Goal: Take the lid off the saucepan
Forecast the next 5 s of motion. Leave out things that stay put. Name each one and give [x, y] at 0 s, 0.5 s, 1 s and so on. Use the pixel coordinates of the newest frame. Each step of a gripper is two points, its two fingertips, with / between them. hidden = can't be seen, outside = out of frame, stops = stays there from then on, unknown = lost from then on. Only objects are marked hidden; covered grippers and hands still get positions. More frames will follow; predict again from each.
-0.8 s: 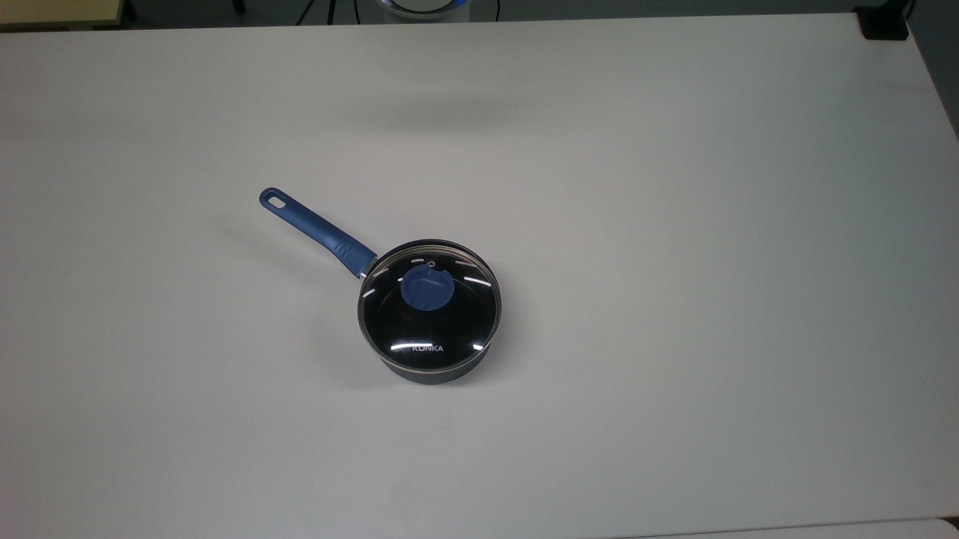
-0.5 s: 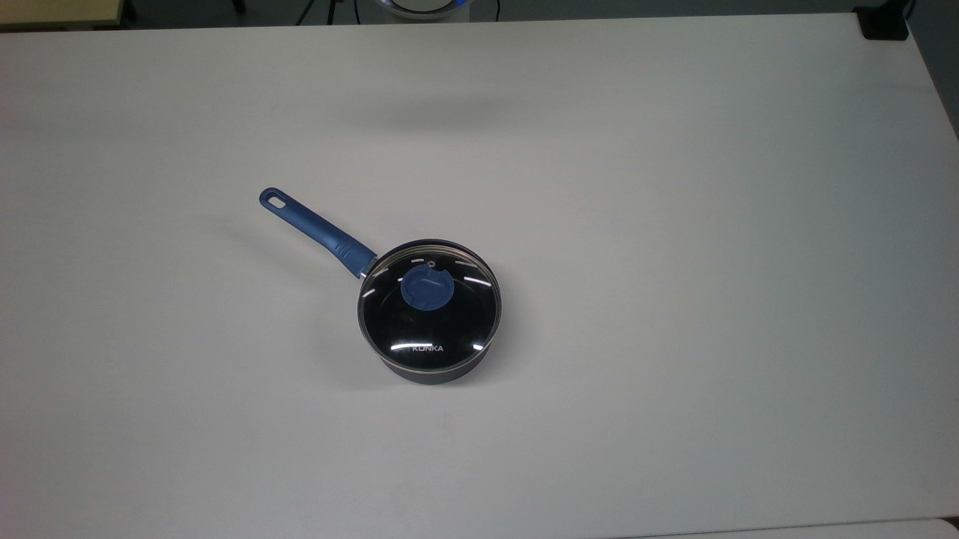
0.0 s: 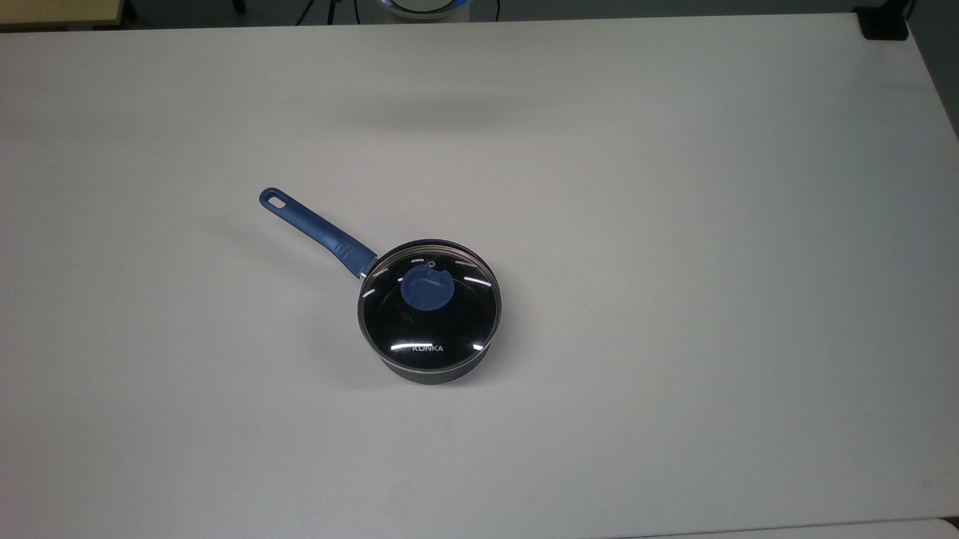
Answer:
glass lid with blue knob: [429, 305] [429, 305] [429, 305] [432, 306] [435, 300] [394, 195] [350, 100] [342, 118] [363, 154] [357, 160] [357, 160]
black two-finger gripper: outside [297, 109]/[381, 138] [348, 202]/[428, 230] [394, 277]/[464, 303] [401, 276]/[453, 294] [360, 177]/[413, 190] [316, 90]/[362, 94] [311, 111]/[352, 110] [335, 149]/[379, 145] [283, 73]/[361, 77] outside

